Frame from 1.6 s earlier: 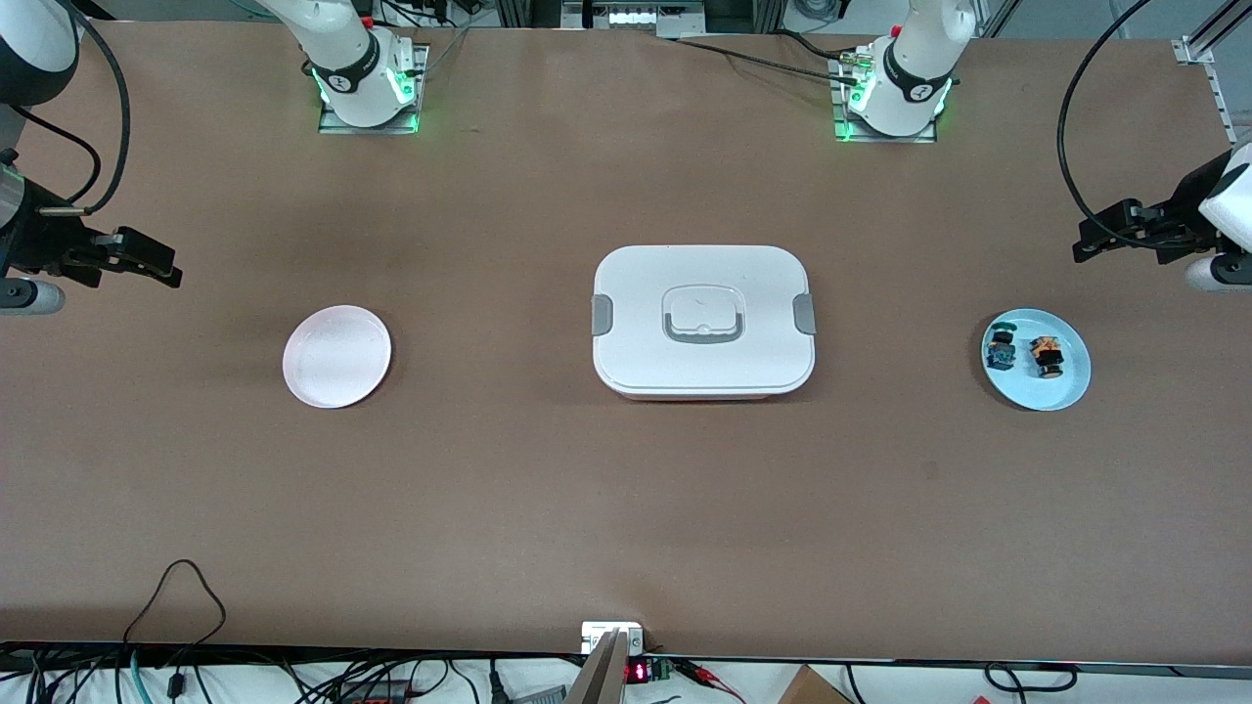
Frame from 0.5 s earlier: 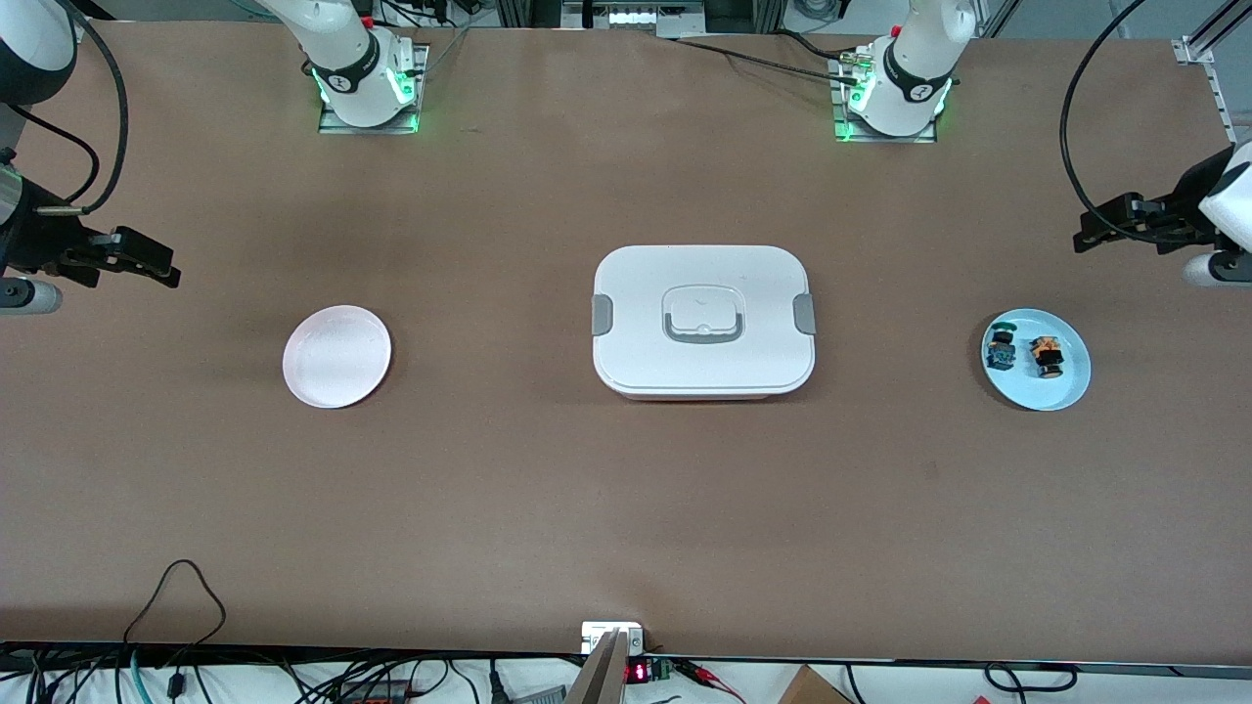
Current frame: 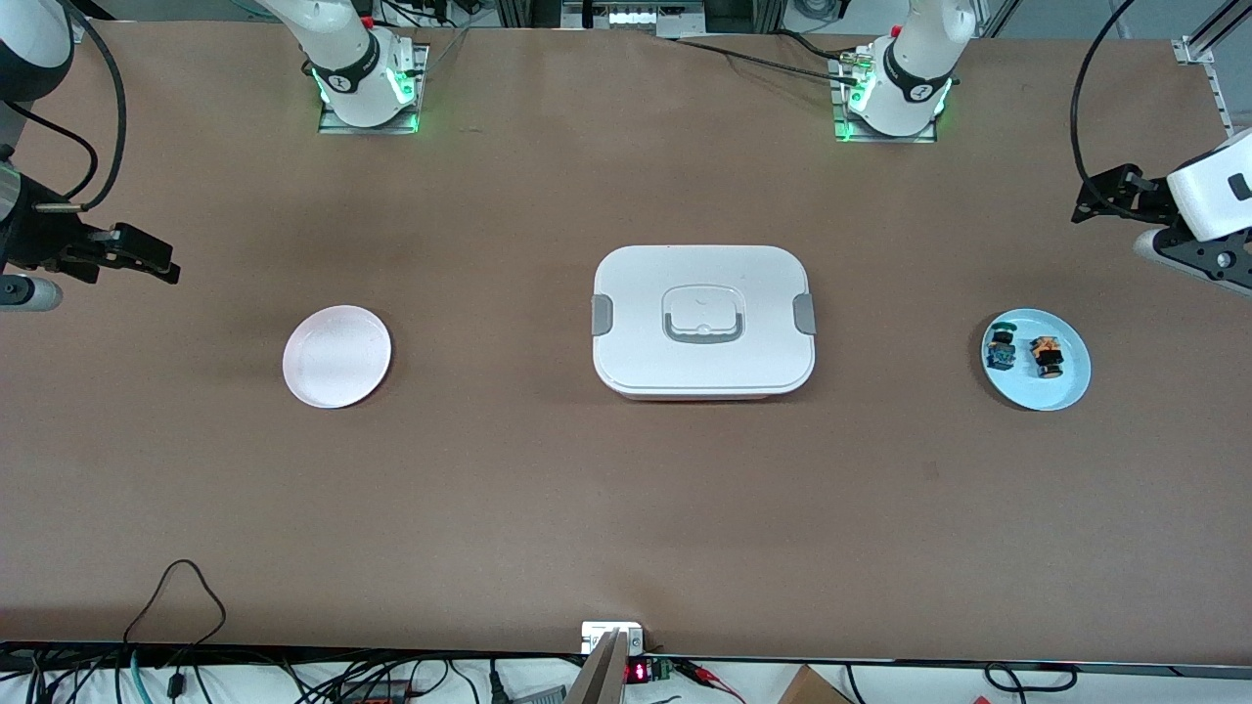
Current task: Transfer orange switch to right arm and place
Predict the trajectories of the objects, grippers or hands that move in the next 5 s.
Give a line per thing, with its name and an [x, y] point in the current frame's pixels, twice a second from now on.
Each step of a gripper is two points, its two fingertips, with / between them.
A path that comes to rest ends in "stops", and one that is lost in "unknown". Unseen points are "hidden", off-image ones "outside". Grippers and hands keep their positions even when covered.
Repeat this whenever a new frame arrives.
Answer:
robot's left gripper: [1078, 215]/[1149, 244] [1099, 235]/[1145, 292] [1107, 260]/[1131, 323] [1088, 282]/[1101, 340] [1055, 295]/[1066, 346] [1049, 310]/[1059, 357] [1056, 327]/[1067, 374] [1050, 334]/[1061, 382] [1048, 334]/[1059, 381] [1041, 333]/[1053, 380] [1040, 348]/[1047, 383]

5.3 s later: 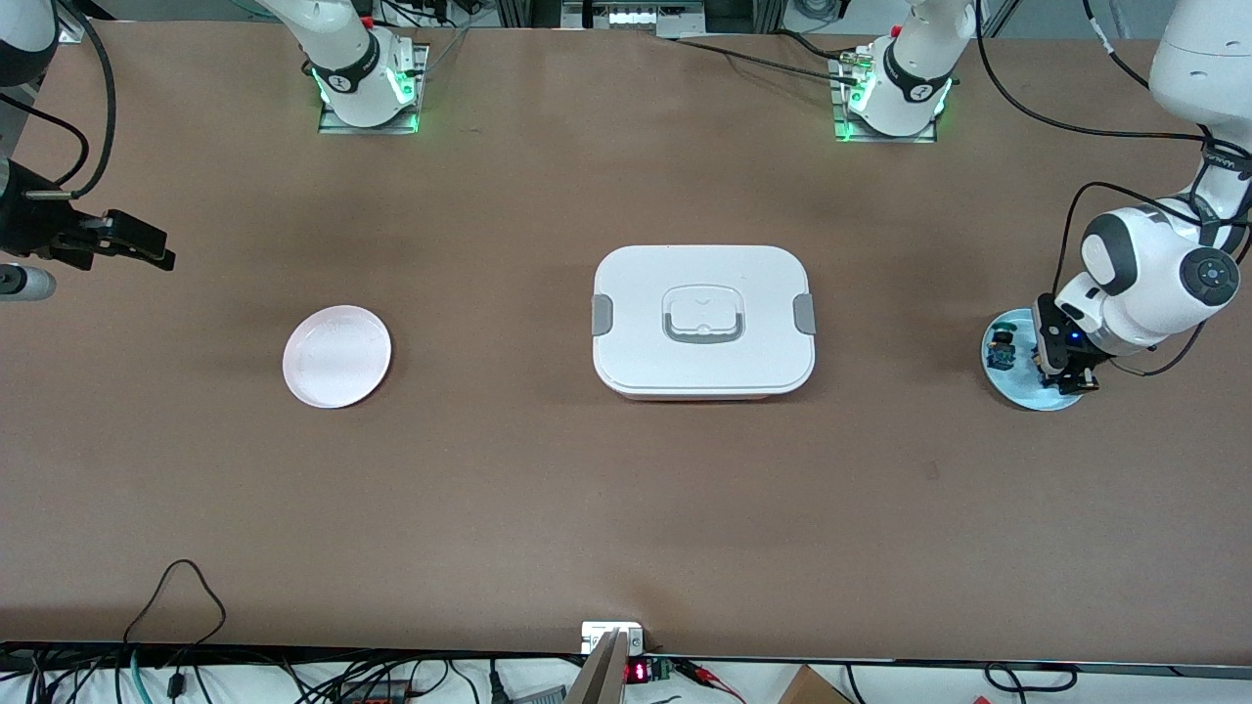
orange and black switch: [1047, 356] [1052, 354] [1058, 353] [1034, 347] [921, 311] [820, 292] [710, 258] [652, 228] [631, 217] stops
robot's left gripper: [1042, 350]/[1049, 386] [1061, 357]/[1068, 393] [1085, 349]/[1089, 391] [1026, 324]/[1025, 370] [921, 282]/[908, 329] [825, 262]/[810, 312] [690, 220]/[683, 278] [626, 185]/[620, 241] stops
robot's right gripper: [92, 260]/[166, 261] [92, 260]/[166, 261] [93, 260]/[167, 261] [94, 260]/[168, 261] [94, 259]/[168, 260] [96, 256]/[169, 257] [164, 244]/[224, 238] [290, 242]/[320, 225] [395, 240]/[396, 231] [488, 235]/[482, 229] [585, 231]/[586, 225]

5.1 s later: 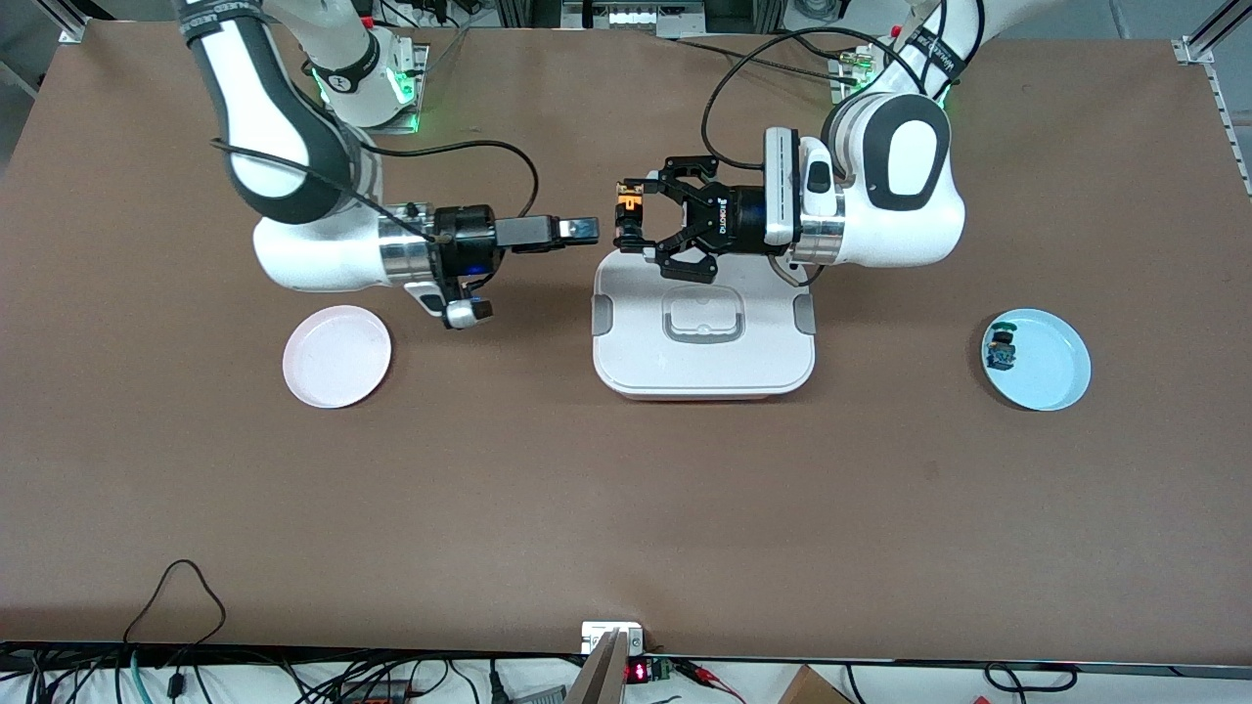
orange and black switch: [630, 217] [630, 217] [630, 217] [628, 219] [628, 219] [628, 219] [616, 222] [605, 224] [522, 240] [429, 260] [370, 280]
robot's left gripper: [621, 189]/[619, 243] [622, 189]/[619, 243] [622, 189]/[619, 243] [622, 189]/[619, 243] [622, 189]/[619, 243] [621, 189]/[619, 242] [635, 188]/[633, 259] [735, 229]/[739, 303] [874, 265]/[873, 332] [884, 265]/[872, 329] [987, 289]/[985, 356]
robot's right gripper: [596, 231]/[597, 224] [622, 232]/[622, 224] [624, 233]/[625, 219] [632, 228]/[633, 208] [642, 225]/[644, 208] [644, 221]/[645, 210] [643, 222]/[644, 211] [624, 231]/[624, 219] [558, 241]/[558, 229] [440, 264]/[445, 254] [363, 284]/[376, 270]

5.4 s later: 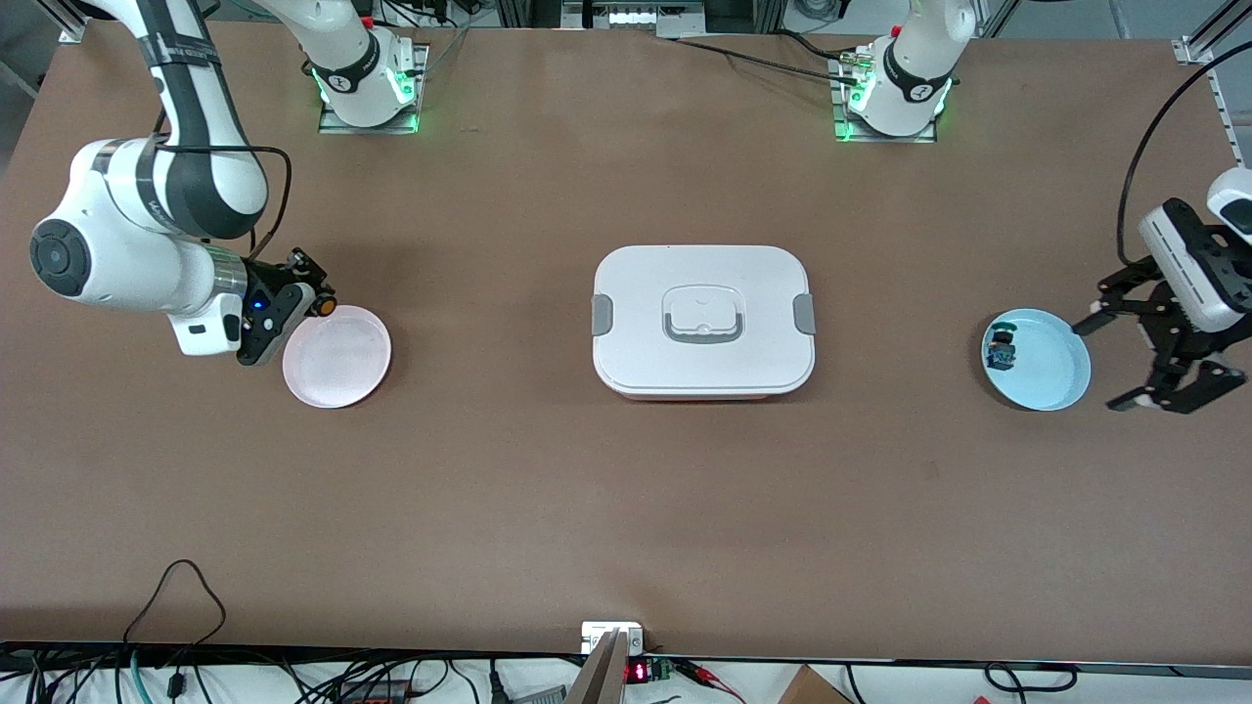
orange and black switch: [319, 297] [307, 319] hidden hidden hidden [340, 350] stops
robot's left gripper: [1078, 336]/[1111, 405] [1107, 296]/[1178, 361] [1092, 265]/[1177, 301] [1082, 264]/[1164, 279] [1092, 265]/[1175, 278] [1107, 266]/[1191, 278] [1096, 269]/[1180, 282] stops
robot's right gripper: [310, 310]/[325, 290] [297, 345]/[309, 324] [320, 354]/[328, 333] [330, 359]/[335, 338] [337, 363]/[342, 342] [330, 374]/[340, 332] [300, 379]/[315, 328] [251, 378]/[283, 323] [238, 340]/[292, 305] [235, 299]/[295, 292] [108, 290]/[179, 293]

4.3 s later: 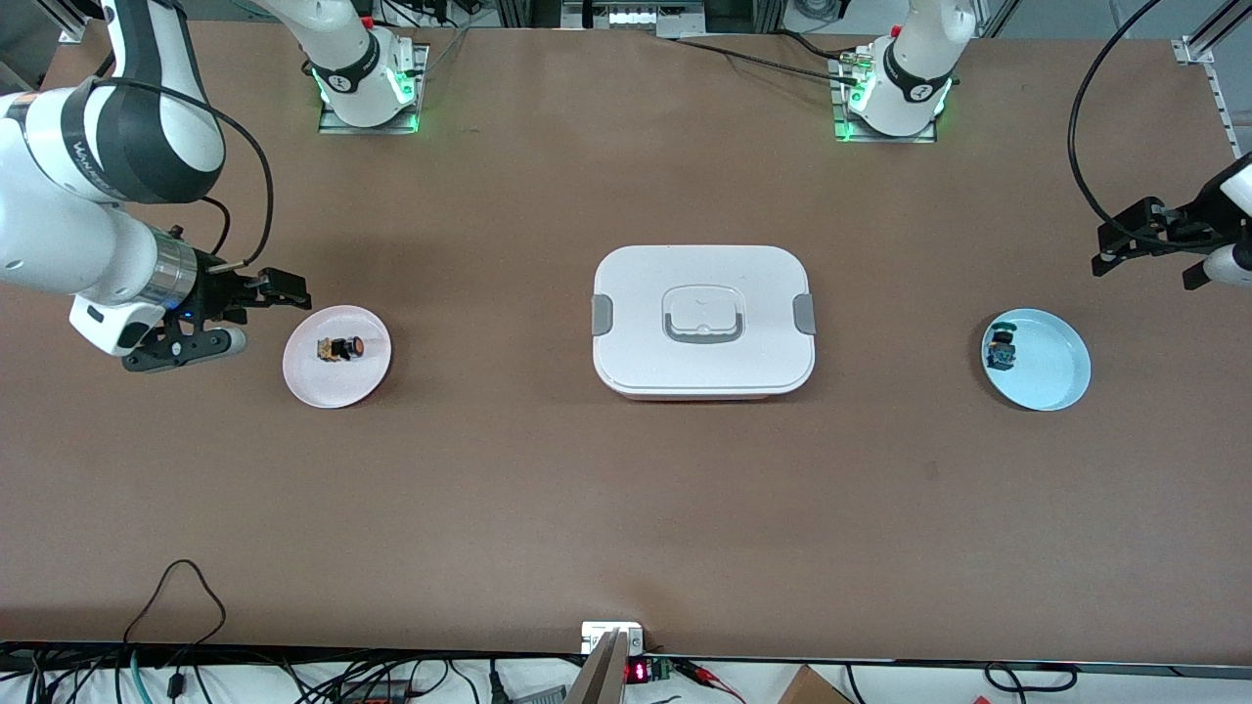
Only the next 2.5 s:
robot's right gripper: [243, 313]/[302, 301] [151, 291]/[222, 289] [83, 282]/[156, 287] [91, 266]/[162, 270] [85, 262]/[158, 266] [75, 259]/[149, 263]

